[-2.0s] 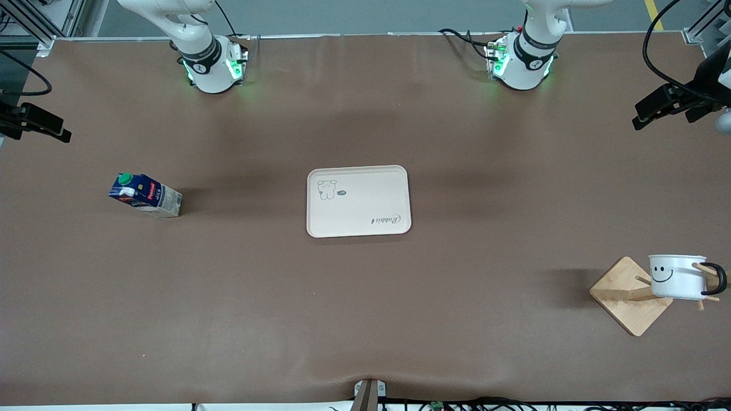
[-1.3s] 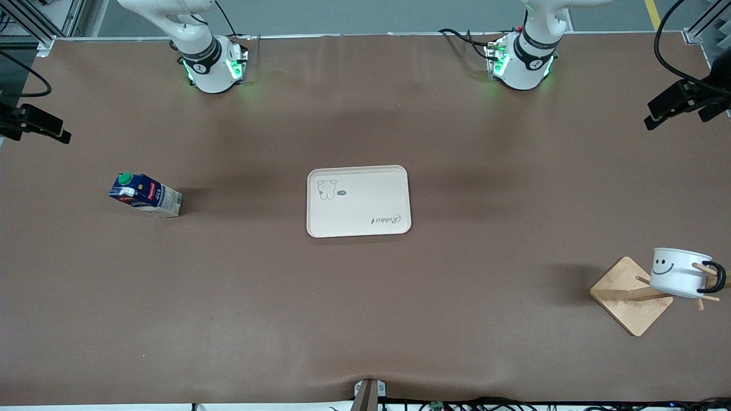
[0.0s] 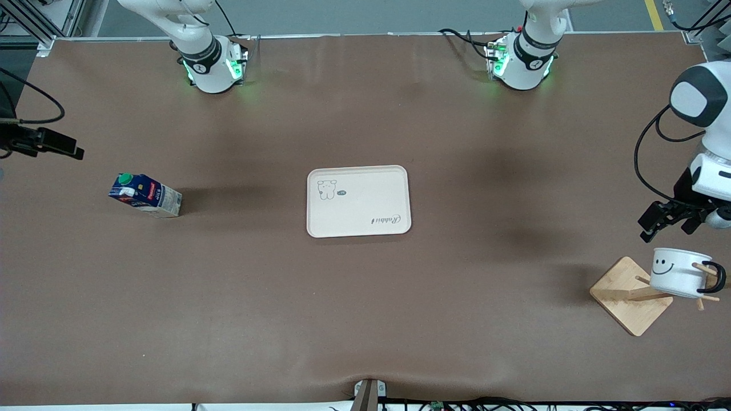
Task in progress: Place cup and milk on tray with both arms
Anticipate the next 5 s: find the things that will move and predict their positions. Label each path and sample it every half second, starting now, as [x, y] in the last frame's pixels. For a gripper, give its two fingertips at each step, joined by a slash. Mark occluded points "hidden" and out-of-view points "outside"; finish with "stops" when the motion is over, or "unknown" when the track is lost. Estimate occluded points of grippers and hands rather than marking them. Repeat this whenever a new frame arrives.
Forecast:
white smiley mug: [682, 273] [682, 274] [682, 275] [679, 281] [665, 276] [630, 257] [594, 243] [544, 231] [508, 230] [478, 229] [463, 230]
robot's left gripper: [646, 241]/[684, 233] [642, 251]/[679, 244] [639, 263]/[662, 259] [649, 263]/[651, 263] [633, 262]/[636, 261] [601, 237]/[603, 237] [568, 224]/[570, 223] [519, 210]/[521, 209] [484, 206]/[486, 205] [458, 210]/[460, 209] [443, 209]/[445, 209]
robot's right gripper: [40, 154]/[82, 156] [48, 160]/[88, 163] [62, 153]/[101, 155] [83, 163]/[119, 165] [95, 170]/[130, 172] [99, 186]/[134, 189] [99, 176]/[132, 179] [102, 188]/[135, 191] [109, 184]/[141, 187] [114, 186]/[144, 189] [120, 186]/[141, 188]

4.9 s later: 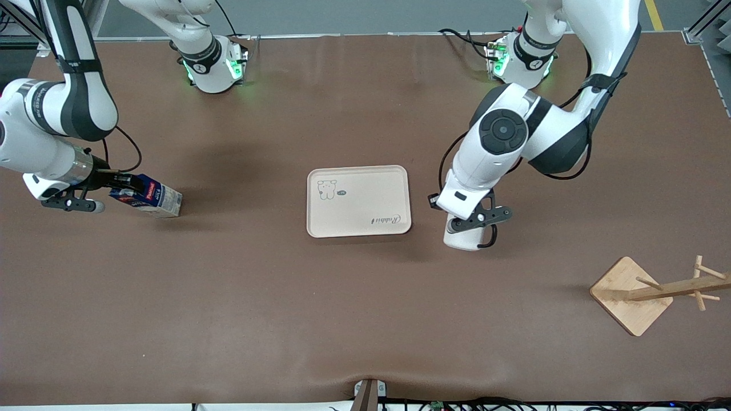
white smiley mug: [466, 229] [454, 231] [440, 224] hidden hidden hidden hidden [392, 175] stops
blue and white milk carton: [146, 195] [146, 193] [143, 194] [153, 194] [162, 195] [175, 195] [219, 192] [270, 190] [309, 188] [325, 192] [325, 198]
robot's left gripper: [447, 208]/[449, 208] [436, 210]/[438, 209] [421, 205]/[423, 204] [383, 178]/[385, 177] [372, 164]/[374, 163] [376, 156]/[378, 155] [375, 162]/[381, 158] [366, 169]/[382, 158] [412, 193]/[442, 172] [505, 212]/[538, 191] [616, 207]/[649, 185]
robot's right gripper: [120, 186]/[141, 189] [120, 185]/[139, 187] [116, 185]/[135, 187] [104, 182]/[124, 184] [110, 185]/[132, 185] [148, 188]/[171, 187] [189, 183]/[213, 183] [252, 185]/[275, 186] [293, 180]/[315, 181] [312, 186]/[333, 186] [304, 196]/[338, 196]

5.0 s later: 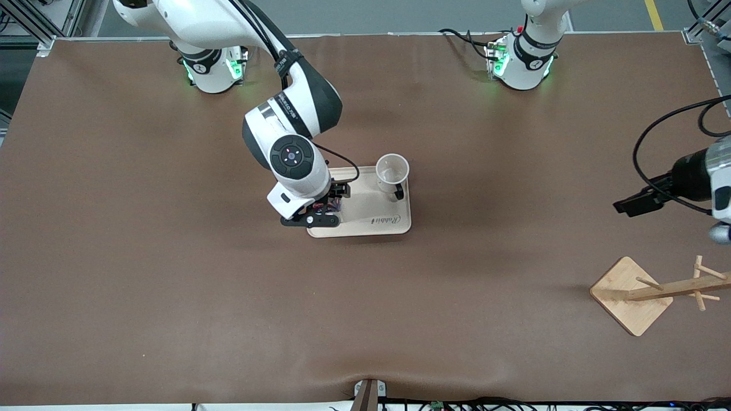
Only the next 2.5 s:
robot's left gripper: [616, 207]/[649, 185] [640, 191]/[681, 171] [659, 164]/[711, 151] [664, 143]/[717, 133] [658, 127]/[709, 118] [651, 126]/[701, 119]
robot's right gripper: [304, 196]/[338, 196] [294, 176]/[329, 180] [255, 176]/[289, 186] [166, 194]/[202, 201] [122, 208]/[159, 211] [95, 202]/[136, 202]

